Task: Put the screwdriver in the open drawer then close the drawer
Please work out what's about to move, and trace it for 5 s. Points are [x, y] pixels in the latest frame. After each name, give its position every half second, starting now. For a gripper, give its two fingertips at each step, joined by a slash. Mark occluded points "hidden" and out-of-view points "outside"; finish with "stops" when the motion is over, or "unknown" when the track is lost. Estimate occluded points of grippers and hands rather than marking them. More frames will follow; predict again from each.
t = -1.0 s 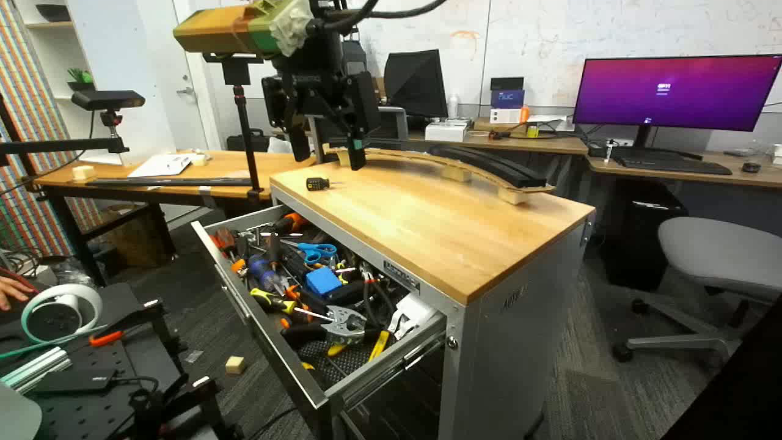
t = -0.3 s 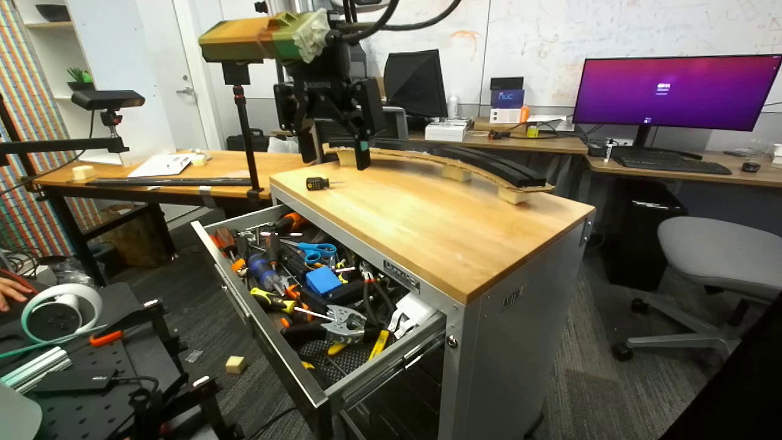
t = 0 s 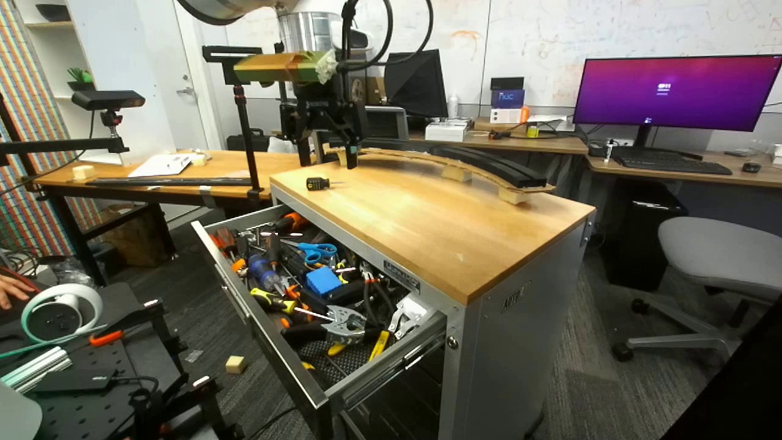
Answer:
stubby black and yellow screwdriver: [319, 183] [319, 183] [319, 183] [320, 184] [319, 185] [316, 190] [314, 196] [310, 208] [303, 232] [295, 257] [293, 262]
gripper: [352, 169]/[309, 167] [336, 186]/[300, 183] [331, 191]/[298, 186] [331, 189]/[303, 184] [330, 188]/[317, 186] [327, 195]/[317, 195] [324, 202]/[312, 202] [320, 213]/[301, 214] [326, 231]/[282, 231] [333, 243]/[280, 240] [311, 298]/[261, 280]

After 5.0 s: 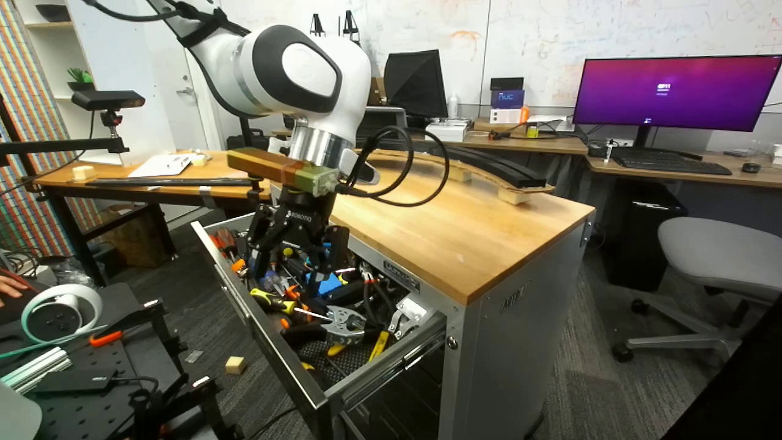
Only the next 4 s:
metal tool drawer: [315, 297] [315, 297] [315, 297] [340, 286] [365, 275] [386, 265] [392, 263] stops
gripper: [311, 298]/[261, 280] [261, 329]/[242, 307] [240, 334]/[240, 329] [270, 337]/[270, 337] [326, 312]/[325, 312] [366, 290]/[365, 290] [378, 271]/[366, 272] [368, 226]/[339, 233] [347, 228]/[316, 233]

